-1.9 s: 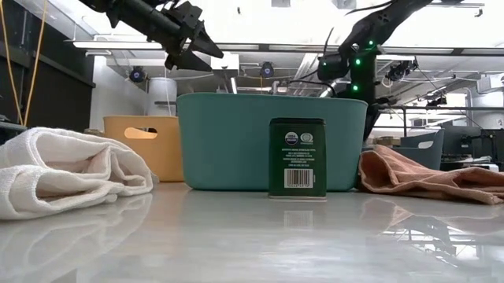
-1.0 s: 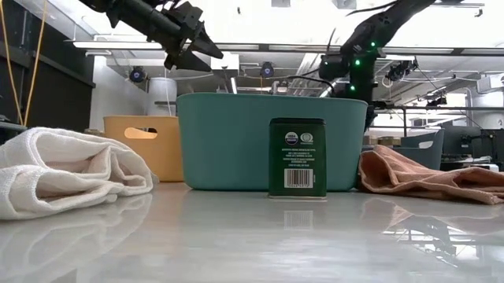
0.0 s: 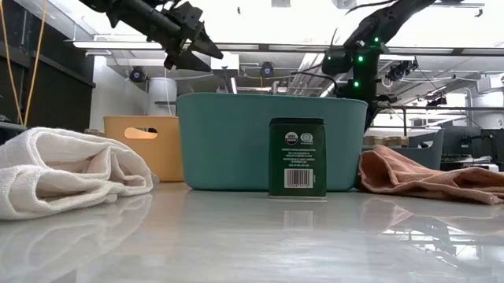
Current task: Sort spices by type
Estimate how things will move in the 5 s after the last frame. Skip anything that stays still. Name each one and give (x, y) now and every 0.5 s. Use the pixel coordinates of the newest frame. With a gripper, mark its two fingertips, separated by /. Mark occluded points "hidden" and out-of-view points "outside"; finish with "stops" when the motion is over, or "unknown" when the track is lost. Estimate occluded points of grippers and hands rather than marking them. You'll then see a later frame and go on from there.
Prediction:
robot's left gripper: (211, 70)/(222, 59) (168, 68)/(185, 65) (113, 110)/(137, 114) (106, 112)/(131, 117) (92, 91)/(107, 97) (98, 104)/(110, 112) (108, 113)/(109, 113) (100, 120)/(100, 120) (99, 131)/(99, 131) (105, 128)/(105, 128) (105, 126)/(105, 126)
robot's right gripper: (361, 136)/(361, 136) (340, 116)/(340, 116) (318, 106)/(318, 106) (316, 105)/(316, 105) (315, 104)/(315, 104) (314, 104)/(314, 104) stops

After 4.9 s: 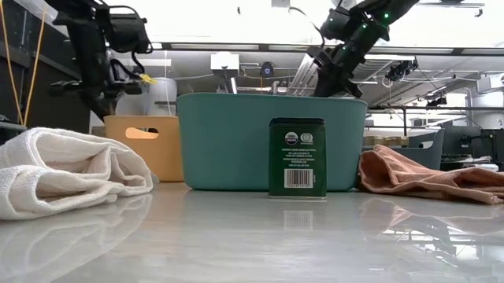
spice jar with gold lid: (102, 154) (95, 153) (101, 152) (88, 148) (86, 148) (83, 148) stops
orange plastic basket: (160, 149) (161, 149) (172, 149) stops
robot's left gripper: (109, 126)/(109, 126) (99, 124)/(99, 124) (99, 123)/(99, 123) (79, 115)/(79, 115) (78, 102)/(78, 102) (108, 70)/(106, 66) (82, 87)/(63, 71) (96, 89)/(79, 73) (90, 94)/(72, 86) (96, 98)/(71, 89) (94, 102)/(78, 93)

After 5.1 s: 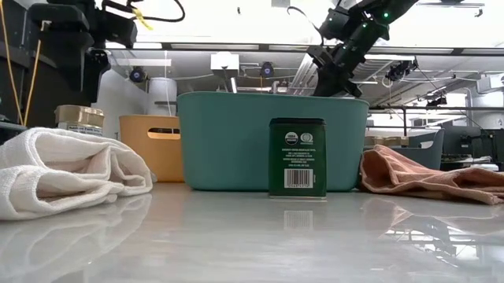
spice jar with gold lid: (81, 148) (81, 148) (81, 148) (81, 148) (87, 135) (125, 103) (196, 73) (242, 53) (247, 49) (251, 45) (256, 40)
robot's left gripper: (93, 102)/(78, 93) (93, 100)/(70, 89) (88, 118)/(63, 112) (90, 132)/(67, 129) (92, 130)/(79, 128) (144, 65)/(135, 53) (219, 47)/(220, 44) (237, 45)/(239, 39) (242, 40)/(244, 33) (245, 35)/(248, 28) (249, 31)/(252, 23)
robot's right gripper: (312, 103)/(312, 103) (313, 104)/(313, 104) (313, 104)/(313, 104) (313, 104)/(313, 104) (313, 104)/(313, 104) (302, 48)/(302, 48) outside outside (263, 31)/(270, 40) (252, 44)/(261, 47) (248, 45)/(257, 48)

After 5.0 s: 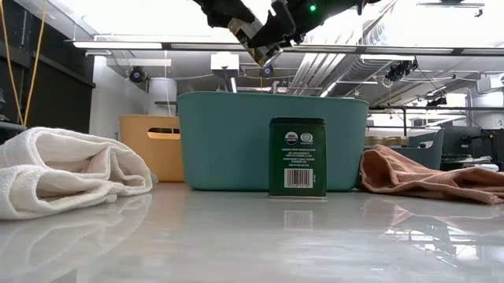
spice jar with gold lid: (256, 40) (256, 39) (290, 67) (329, 89) (354, 114) hidden hidden (340, 108) hidden hidden hidden
robot's left gripper: (249, 31)/(252, 23) (249, 31)/(253, 22) (230, 43)/(234, 37) (219, 72)/(223, 57) (243, 64)/(247, 44) (214, 15)/outside (189, 9)/outside (188, 12)/outside (186, 16)/outside stops
robot's right gripper: (248, 45)/(257, 48) (250, 45)/(257, 47) (278, 65)/(285, 65) (326, 109)/(336, 112) (339, 124)/(357, 130) (336, 141)/(356, 145) (333, 143)/(357, 148) (317, 126)/(338, 133) (326, 127)/(341, 130) (326, 151)/(341, 153) (323, 166)/(337, 167)

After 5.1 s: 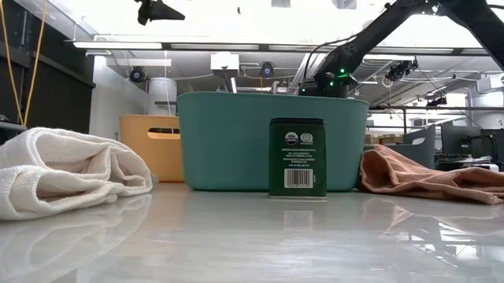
robot's right gripper: (322, 166)/(337, 167) (328, 168)/(338, 168) (331, 168)/(338, 167) (327, 168)/(343, 167) (326, 168)/(344, 168) (331, 156)/(351, 156) (329, 162)/(349, 161) (329, 169)/(350, 168) (331, 172)/(353, 171) (338, 170)/(346, 169) (340, 138)/(345, 138)

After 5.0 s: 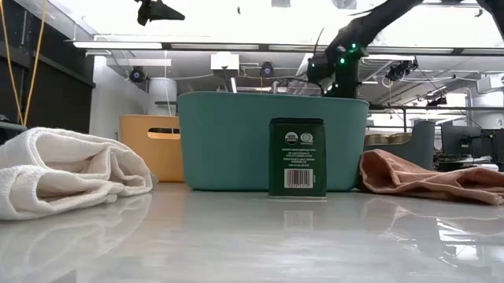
gray plastic basket: (387, 154) (387, 154) (387, 154) (379, 156) stops
white and silver spice shaker: hidden hidden hidden hidden hidden hidden (317, 49) (301, 27) hidden hidden hidden
robot's left gripper: (185, 19)/(192, 1) (185, 19)/(192, 1) (185, 19)/(192, 0) (187, 14)/outside (187, 14)/outside (187, 14)/outside (212, 14)/outside (258, 24)/(257, 13) outside outside outside
robot's right gripper: (340, 140)/(344, 140) (339, 144)/(359, 141) (347, 167)/(372, 164) (343, 181)/(367, 178) (346, 177)/(366, 174) (340, 154)/(357, 152) (329, 98)/(341, 101) (304, 38)/(309, 53) outside/(275, 9) outside outside

